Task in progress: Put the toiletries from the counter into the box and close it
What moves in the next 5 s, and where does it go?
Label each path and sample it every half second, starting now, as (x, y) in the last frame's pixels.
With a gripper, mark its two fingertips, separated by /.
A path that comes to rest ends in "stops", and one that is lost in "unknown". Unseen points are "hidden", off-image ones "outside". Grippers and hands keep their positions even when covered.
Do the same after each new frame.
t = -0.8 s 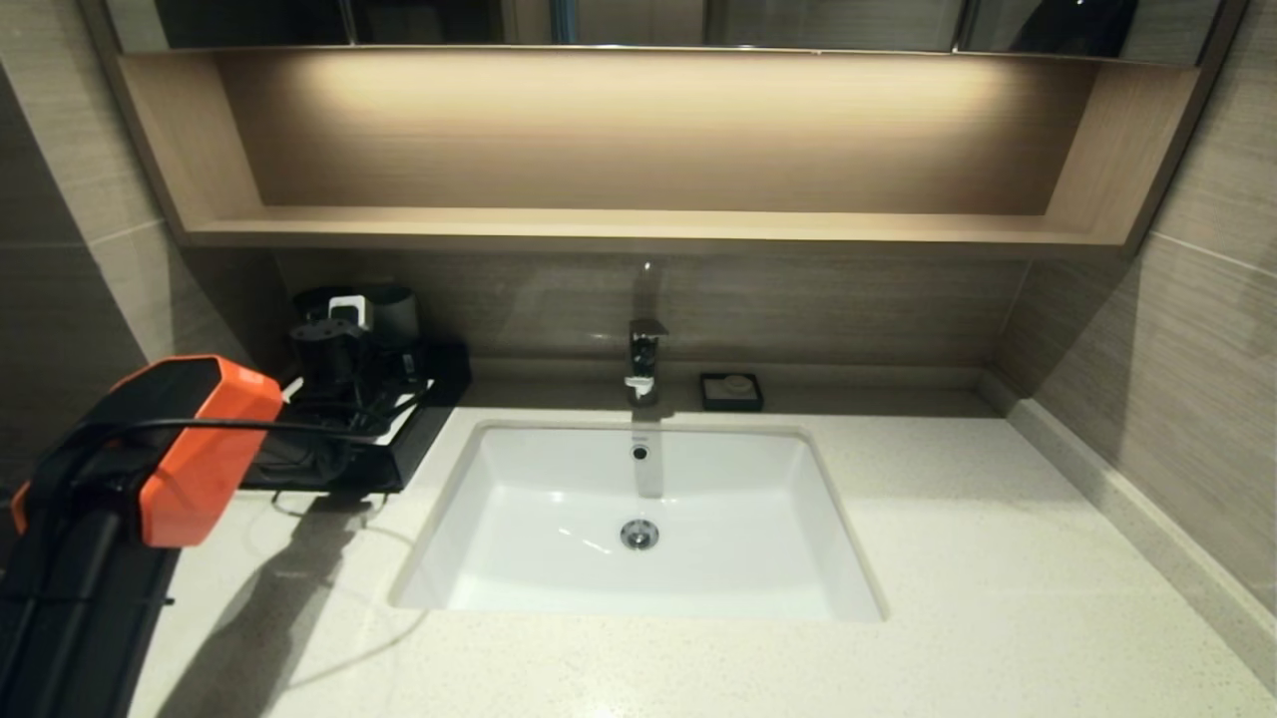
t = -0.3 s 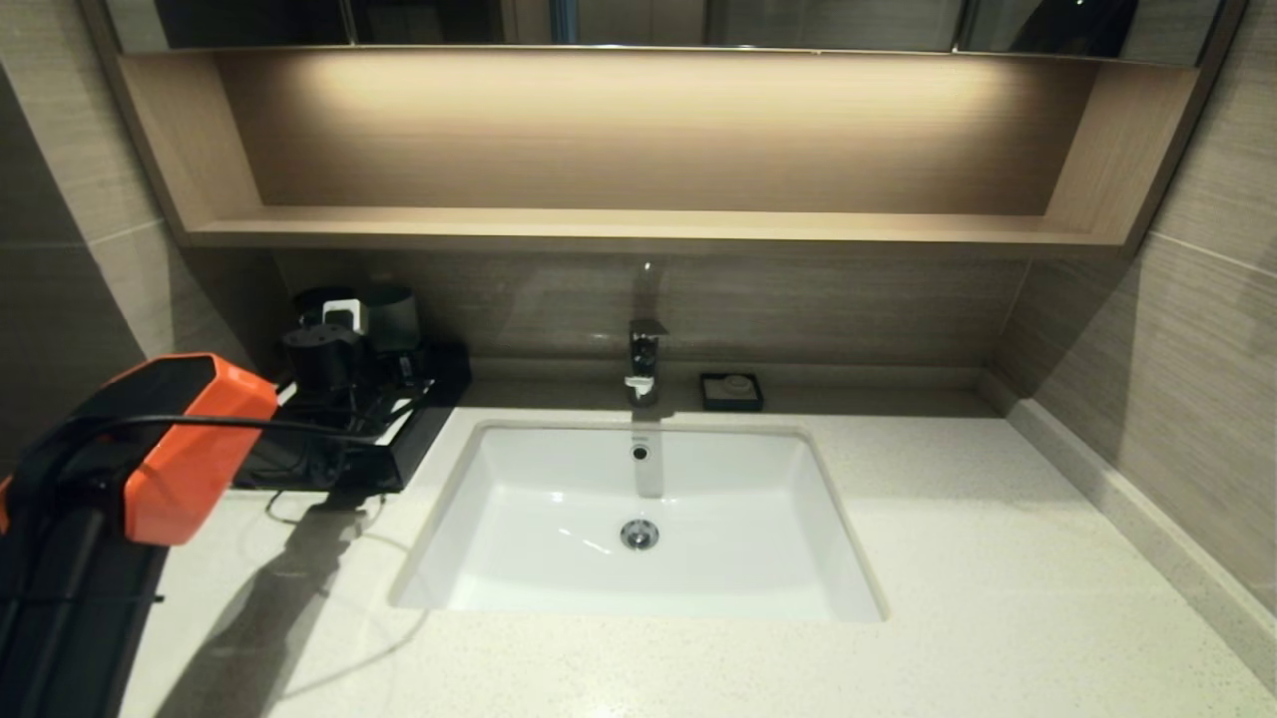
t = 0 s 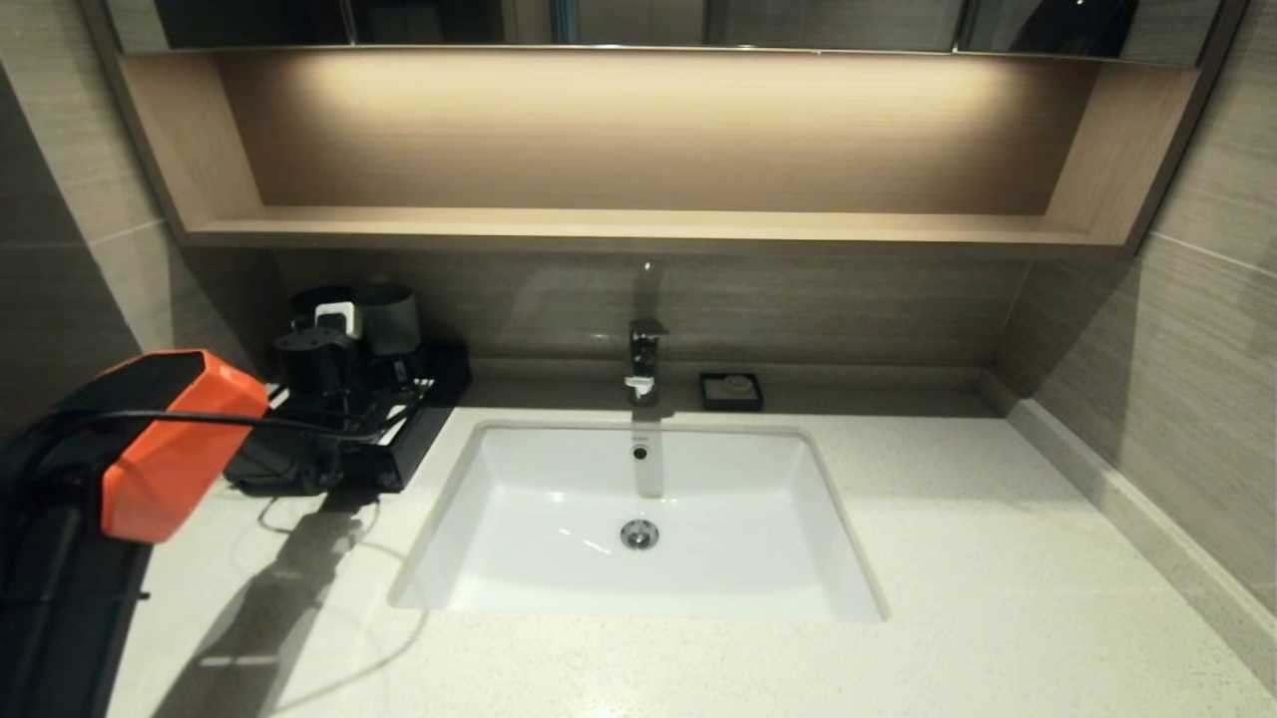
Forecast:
robot's left gripper: (352, 353)/(422, 347) (339, 357)/(414, 350) (367, 353)/(398, 350) (392, 354)/(394, 354) (396, 348)/(398, 348) (399, 345)/(401, 345) (402, 345)/(403, 345) (402, 345)/(404, 345) (396, 346)/(398, 346) (383, 358)/(385, 358) (367, 364)/(369, 363)

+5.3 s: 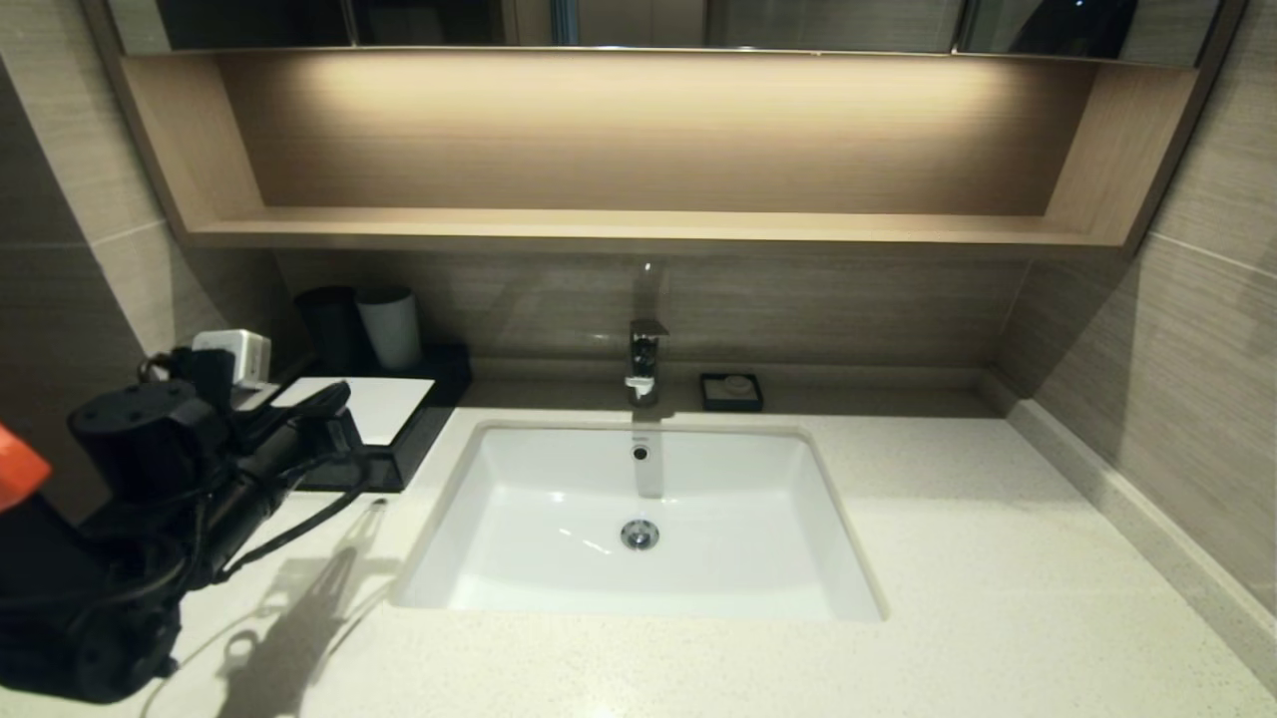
robot's left gripper: (341, 390)/(343, 390) (298, 428)/(301, 428) (228, 472)/(232, 472) (131, 500)/(135, 500) (48, 587)/(52, 588) (24, 686)/(28, 686) outside outside outside outside outside

